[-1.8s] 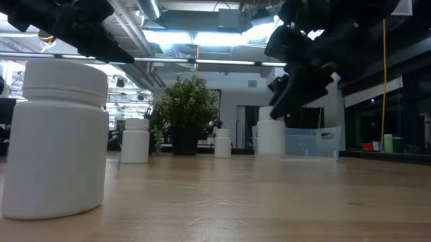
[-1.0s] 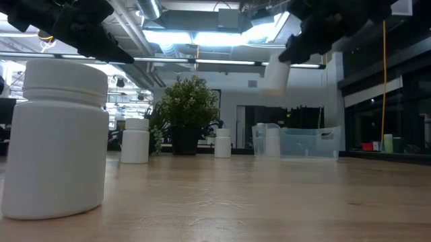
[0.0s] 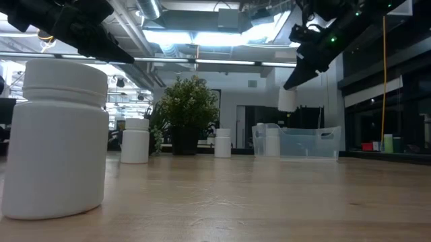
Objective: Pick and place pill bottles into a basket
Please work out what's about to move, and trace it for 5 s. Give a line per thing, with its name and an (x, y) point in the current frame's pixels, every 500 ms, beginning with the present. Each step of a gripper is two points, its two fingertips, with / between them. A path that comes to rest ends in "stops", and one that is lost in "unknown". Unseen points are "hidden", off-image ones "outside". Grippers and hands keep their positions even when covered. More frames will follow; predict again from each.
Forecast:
white pill bottle: (288, 98) (290, 121) (287, 133) (284, 139) (284, 140) stops
robot's right gripper: (285, 89)/(287, 88) (287, 112)/(290, 110) (280, 126)/(283, 125) (277, 132)/(280, 132) (278, 133)/(281, 132) (278, 133)/(281, 132) (278, 133)/(282, 132) (277, 133)/(282, 132) (277, 129)/(282, 128) (278, 96)/(282, 95) (274, 87)/(274, 88)

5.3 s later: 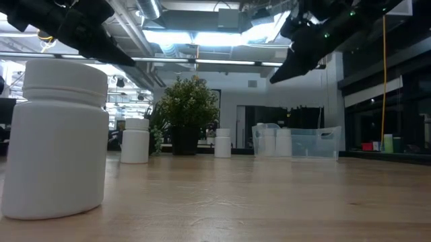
white pill bottle: (135, 141) (135, 141) (135, 141) (135, 141) (135, 141) (136, 141) (137, 141) (140, 141) (143, 141) (143, 141) (141, 133)
robot's left gripper: (135, 64)/(132, 63) (134, 73)/(128, 69) (142, 92)/(135, 87) (129, 107)/(122, 101) (113, 127)/(108, 125) (103, 152)/(99, 155) (120, 146)/(120, 150) (127, 158)/(125, 162) (143, 163)/(140, 167) (144, 167)/(141, 171) (137, 167)/(133, 171)

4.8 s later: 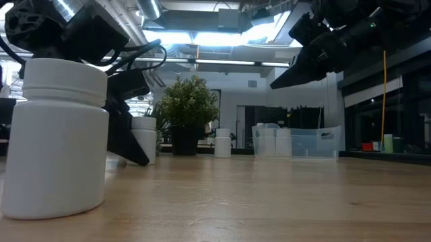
white pill bottle: (142, 141) (140, 121) (137, 101) (140, 83) (152, 67) (163, 66) (169, 71) (172, 71) (176, 68) (182, 67) (187, 67)
robot's left gripper: (141, 166)/(138, 170) (137, 166)/(133, 170) (135, 144)/(128, 144) (152, 100)/(146, 95) (163, 81)/(158, 77) (170, 86)/(165, 83) (175, 91)/(173, 89) (176, 90)/(173, 89) (184, 84)/(181, 81) (193, 85)/(190, 83) (194, 83)/(191, 82)
robot's right gripper: (271, 87)/(271, 87) (271, 87)/(271, 87) (270, 85)/(270, 85) (267, 80)/(267, 80) (262, 69)/(262, 69) (259, 57)/(258, 60) (233, 35)/(231, 44) (189, 45)/(192, 52) (179, 51)/(184, 57) stops

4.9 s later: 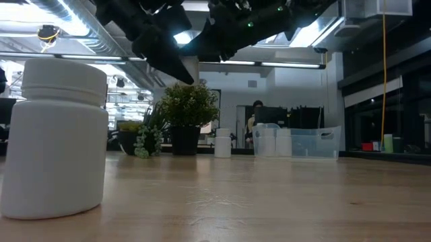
white pill bottle: (187, 67) (187, 67) (190, 71) (213, 63) (235, 72) (265, 75) (295, 89) (297, 102) (299, 115) (301, 128) (297, 133)
robot's left gripper: (194, 83)/(191, 82) (194, 83)/(191, 82) (195, 83)/(191, 82) (186, 80)/(179, 80) (174, 64)/(171, 62) (167, 53)/(167, 53) (164, 62)/(164, 62) stops
robot's right gripper: (180, 53)/(185, 58) (181, 53)/(184, 58) (183, 59)/(185, 61) (203, 53)/(204, 56) (227, 60)/(228, 62) (257, 63)/(260, 66) (286, 81)/(293, 82) (293, 89)/(301, 90) (299, 105)/(307, 106) (291, 120)/(300, 120) (288, 129)/(296, 129)

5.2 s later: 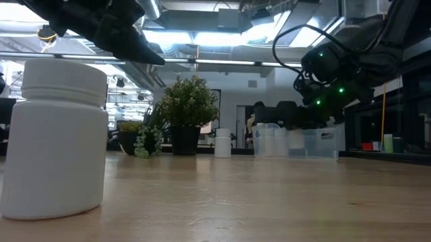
robot's right gripper: (286, 129)/(295, 129) (287, 131)/(295, 130) (287, 132)/(295, 132) (284, 132)/(296, 132) (280, 127)/(294, 127) (274, 111)/(286, 112) (272, 97)/(280, 100) (279, 98)/(279, 98) (278, 84)/(278, 84) (274, 71)/(274, 71) (274, 71)/(274, 72)

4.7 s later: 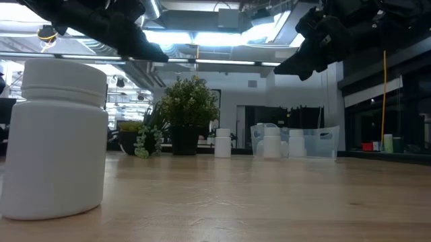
robot's left gripper: (168, 60)/(167, 59) (167, 61)/(167, 61) (167, 57)/(166, 56) (161, 47)/(160, 46) (168, 41)/(158, 39) (163, 30)/(145, 20) (156, 46)/(133, 33) (141, 72)/(115, 57) (131, 83)/(96, 62) (118, 112)/(72, 93) (77, 144)/outside

